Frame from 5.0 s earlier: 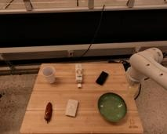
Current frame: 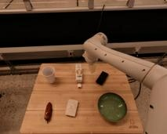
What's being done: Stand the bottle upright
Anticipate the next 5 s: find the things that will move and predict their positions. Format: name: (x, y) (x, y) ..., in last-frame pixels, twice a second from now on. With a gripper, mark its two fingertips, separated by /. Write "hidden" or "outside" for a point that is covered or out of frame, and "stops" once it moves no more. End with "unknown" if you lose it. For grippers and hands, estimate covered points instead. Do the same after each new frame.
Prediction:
robot's right gripper: (92, 73)/(84, 58) (89, 73)/(81, 59) (87, 73)/(78, 59) (85, 73)/(76, 60) (84, 72)/(74, 59) (84, 72)/(75, 59) (83, 73)/(74, 60) (83, 74)/(74, 63) (82, 76)/(74, 64) (82, 77)/(73, 66) (82, 78)/(73, 67)

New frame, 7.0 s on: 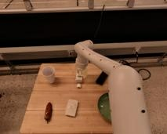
robot's right gripper: (84, 79)/(74, 70) (84, 79)/(75, 71) (84, 80)/(74, 70) (85, 79)/(74, 70) (85, 79)/(74, 70) (85, 79)/(73, 71) (86, 79)/(73, 73) (86, 80)/(74, 74) (81, 79)/(77, 77) (78, 76)/(78, 76) (77, 74)/(77, 74)

